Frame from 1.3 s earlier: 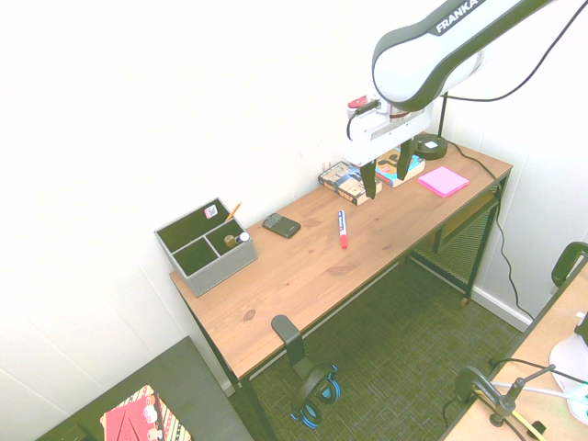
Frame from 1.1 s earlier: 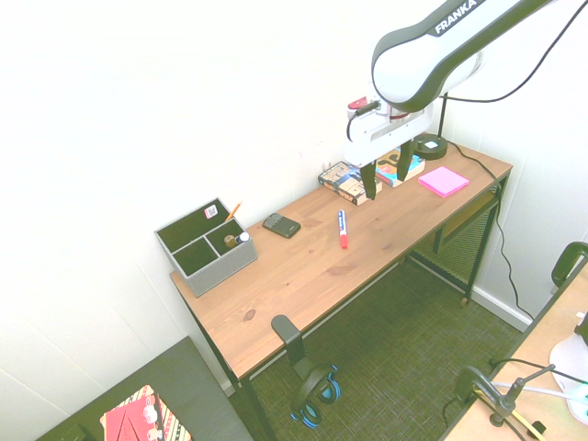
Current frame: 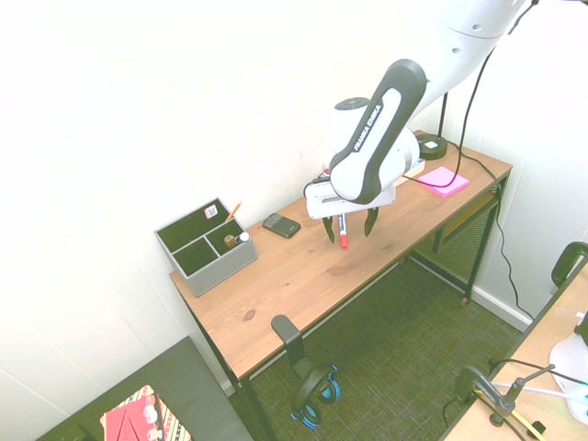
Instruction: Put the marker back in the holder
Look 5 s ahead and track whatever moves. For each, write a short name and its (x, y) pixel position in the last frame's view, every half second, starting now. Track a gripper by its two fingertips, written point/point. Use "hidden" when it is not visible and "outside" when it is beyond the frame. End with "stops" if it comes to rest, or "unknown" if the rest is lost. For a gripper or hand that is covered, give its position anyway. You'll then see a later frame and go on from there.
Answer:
white marker with red cap: (343, 229) (343, 229) (343, 229) (338, 230) (331, 232) (245, 228) (192, 229) (189, 237) (191, 233) hidden hidden
robot gripper: (333, 243)/(367, 236) (324, 244)/(356, 240) (328, 243)/(350, 240) (333, 242)/(344, 241) (329, 243)/(336, 243) (238, 236)/(246, 239) (182, 235)/(190, 240) (179, 243)/(187, 247) (180, 239)/(188, 244) (176, 233)/(189, 242) (166, 226)/(192, 238)

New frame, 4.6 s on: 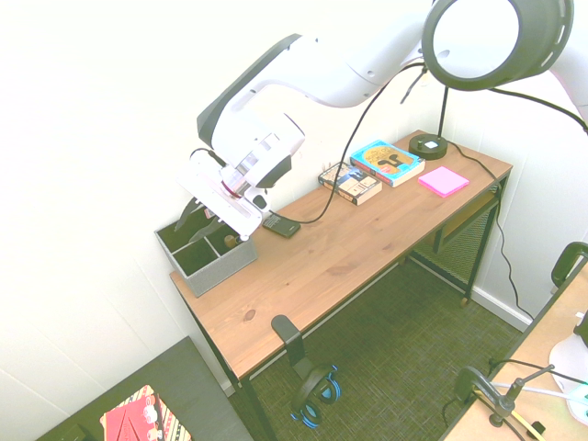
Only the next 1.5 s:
robot gripper: (175, 232)/(189, 242) (168, 226)/(198, 238) (227, 235)/(270, 228) (308, 218)/(340, 194)

